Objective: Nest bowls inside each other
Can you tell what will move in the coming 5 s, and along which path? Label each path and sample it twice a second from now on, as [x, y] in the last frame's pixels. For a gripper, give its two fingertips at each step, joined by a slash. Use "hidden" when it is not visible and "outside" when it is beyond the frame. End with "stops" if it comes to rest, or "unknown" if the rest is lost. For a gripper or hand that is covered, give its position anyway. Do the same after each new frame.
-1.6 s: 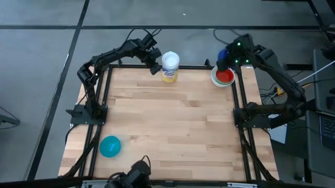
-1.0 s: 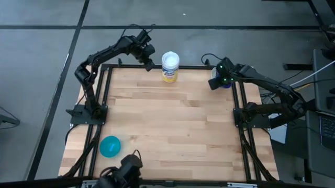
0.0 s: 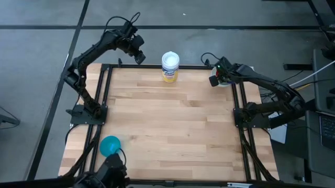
robot's left gripper: [143, 56]/[144, 58] [147, 60]/[149, 62] [148, 61]/[149, 63] [148, 61]/[150, 63] [148, 61]/[150, 63] [154, 70]/[155, 72] [146, 90]/[147, 92] [135, 107]/[138, 112] [121, 130]/[125, 134] [107, 134]/[111, 138] [107, 135]/[111, 138]
robot's right gripper: [221, 77]/[221, 77] [216, 77]/[216, 77] [219, 77]/[219, 77] [219, 77]/[220, 77] [216, 79]/[221, 77] [185, 71]/[188, 69] [180, 66]/[182, 62] [177, 76]/[177, 71] [179, 78]/[178, 73] [178, 75]/[178, 71] [180, 70]/[179, 65]

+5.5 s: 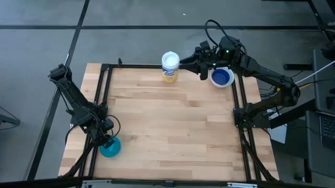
teal bowl: [110, 146] [110, 147] [120, 142] [136, 108] [153, 73] [169, 39] [172, 38] [176, 37] [177, 38] [178, 45] [185, 55]
robot's left gripper: [104, 138]/[108, 142] [105, 140]/[107, 143] [114, 137]/[114, 137] [126, 89]/[126, 89] [142, 52]/[142, 52] [159, 32]/[159, 32] [164, 29]/[164, 29] [165, 29]/[165, 29] [168, 31]/[168, 31] [170, 31]/[171, 32] [175, 34]/[178, 42]
robot's right gripper: [180, 66]/[180, 62] [180, 65]/[180, 62] [180, 64]/[180, 60] [178, 65]/[178, 61] [178, 60]/[180, 55] [188, 51]/[193, 48] [190, 47]/[195, 43] [184, 47]/[190, 44] [186, 42]/[191, 39] [188, 40]/[188, 40] [191, 50]/[191, 50]

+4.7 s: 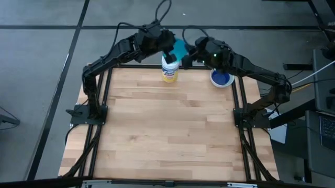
teal bowl: [177, 50] [191, 58] [207, 65] [216, 68] [219, 69] [219, 70] [221, 75] [223, 77] [227, 96] [227, 101] [227, 101]
robot's left gripper: [173, 33]/[175, 37] [172, 31]/[175, 39] [144, 23]/[149, 31] [105, 19]/[112, 26] [86, 21]/[94, 28] [80, 21]/[88, 28] [83, 23]/[90, 30] [83, 24]/[90, 31] [82, 23]/[90, 30] [84, 27]/[90, 33] [87, 30]/[94, 36]
robot's right gripper: [185, 46]/[185, 46] [199, 53]/[199, 53] [215, 62]/[215, 62] [227, 68]/[227, 68] [229, 68]/[229, 68] [229, 72]/[229, 72] [234, 77]/[234, 77] [234, 76]/[235, 77] [226, 70]/[230, 72] [210, 89]/[214, 89] [214, 104]/[219, 104]

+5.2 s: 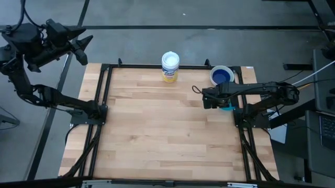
teal bowl: [227, 101] [227, 101] [227, 101] [223, 100] [220, 89] [221, 74] [222, 74] stops
robot's left gripper: [87, 30]/[93, 36] [87, 30]/[94, 36] [88, 30]/[94, 36] [88, 33]/[94, 39] [88, 33]/[94, 39] [88, 33]/[94, 39] [87, 33]/[94, 39] [87, 32]/[93, 38] [87, 31]/[94, 37] [45, 19]/[46, 25] [7, 58]/[2, 65]
robot's right gripper: [216, 107]/[221, 107] [218, 107]/[222, 107] [218, 102]/[222, 101] [216, 104]/[220, 104] [203, 85]/[203, 85] [213, 71]/[213, 71] [213, 75]/[213, 75] [216, 76]/[217, 76] [205, 70]/[211, 69] [205, 48]/[208, 45] [238, 66]/[237, 61]

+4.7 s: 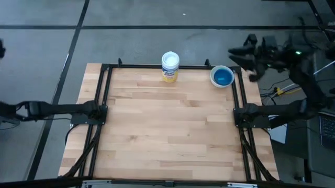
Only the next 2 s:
robot's left gripper: [8, 36]/[4, 43] [22, 79]/[19, 86] outside [5, 98]/[5, 105] [41, 96]/[42, 104]
robot's right gripper: [225, 54]/[225, 49] [243, 78]/[241, 73] [290, 91]/[288, 83] [294, 101]/[294, 94] [241, 90]/[242, 84]

